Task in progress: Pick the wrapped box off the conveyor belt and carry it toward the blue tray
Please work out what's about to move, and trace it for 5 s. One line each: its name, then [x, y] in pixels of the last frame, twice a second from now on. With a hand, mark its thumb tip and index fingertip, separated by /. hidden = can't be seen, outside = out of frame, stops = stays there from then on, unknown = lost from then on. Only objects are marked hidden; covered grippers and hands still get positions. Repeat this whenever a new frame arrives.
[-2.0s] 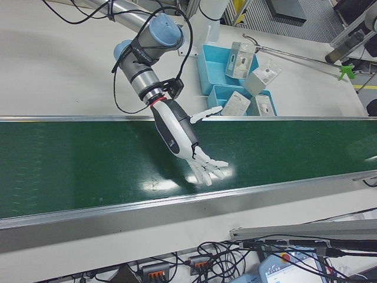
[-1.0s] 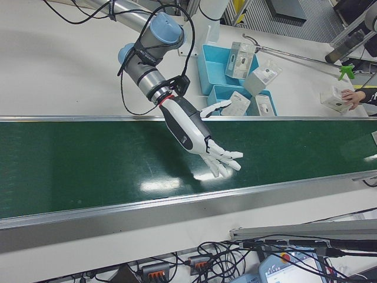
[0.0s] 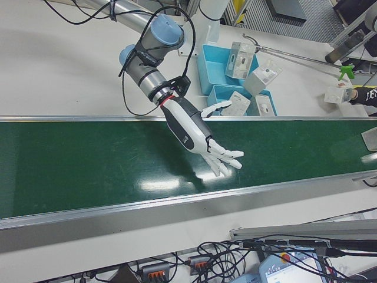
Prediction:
wrapped white box: [376, 133] [376, 133] [376, 133] [375, 133] [368, 134] [361, 134] [356, 135] [350, 135] [344, 135] [338, 136] [331, 136]
wrapped white box: [338, 94] [342, 103] [346, 110] [345, 115] [342, 114] [341, 112] [349, 101] [356, 90] stops
five-fingered robot hand: [232, 103]/[244, 154] [230, 104]/[241, 155] [228, 104]/[239, 156] [228, 105]/[238, 156] [228, 106]/[236, 156] [229, 106]/[235, 155] [231, 102]/[239, 153] [234, 97]/[242, 150] [232, 99]/[242, 152] stops
human hand: [345, 88]/[340, 94] [343, 89]/[338, 94] [342, 89]/[336, 94] [342, 90]/[337, 95] [343, 96]/[337, 99] [344, 99]/[338, 101] [346, 93]/[339, 95] [348, 86]/[340, 88] stops

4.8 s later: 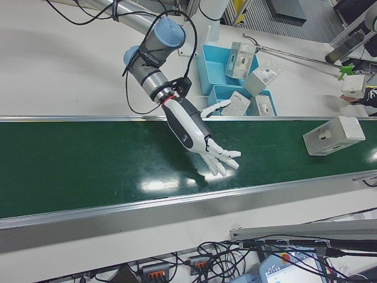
wrapped white box: [334, 136] [327, 137] [320, 137] [311, 137] [303, 137] [296, 138] [287, 138] [278, 139] [269, 139] [261, 139] [251, 139]
wrapped white box: [354, 86] [358, 88] [361, 90] [359, 93] [358, 95] [358, 98] [355, 100] [350, 101] [351, 100] [348, 101] [349, 97]
five-fingered robot hand: [230, 101]/[241, 154] [230, 101]/[240, 155] [230, 102]/[240, 155] [229, 102]/[239, 155] [229, 103]/[238, 155] [229, 105]/[237, 155] [228, 107]/[235, 157] [226, 110]/[233, 160] stops
human hand: [348, 89]/[340, 97] [349, 87]/[342, 92] [349, 86]/[344, 89] [349, 87]/[344, 91] [348, 87]/[343, 92] [348, 88]/[343, 92] [350, 88]/[344, 92] [354, 87]/[345, 92] [359, 86]/[352, 88] stops

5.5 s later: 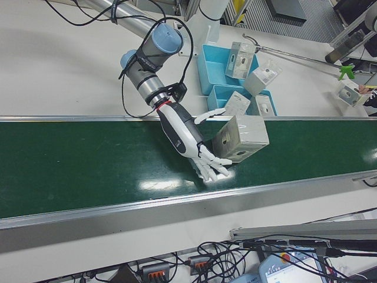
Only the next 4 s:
wrapped white box: [240, 139] [230, 138] [241, 125] [258, 108] [274, 91] [283, 83] [288, 85] [282, 96] [274, 104]
wrapped white box: [352, 93] [354, 95] [354, 97] [353, 99] [352, 100] [351, 102] [350, 103] stops
five-fingered robot hand: [226, 110]/[232, 162] [222, 114]/[229, 164] [231, 106]/[242, 148] [242, 95]/[259, 128] [253, 84]/[276, 107] [263, 75]/[285, 98] [280, 70]/[298, 101] [283, 68]/[299, 105] [278, 68]/[295, 107]
human hand: [359, 90]/[355, 87] [359, 91]/[358, 87] [359, 90]/[357, 88] [359, 89]/[355, 90] [359, 87]/[352, 91] [360, 89]/[351, 93] [358, 90]/[349, 94] stops

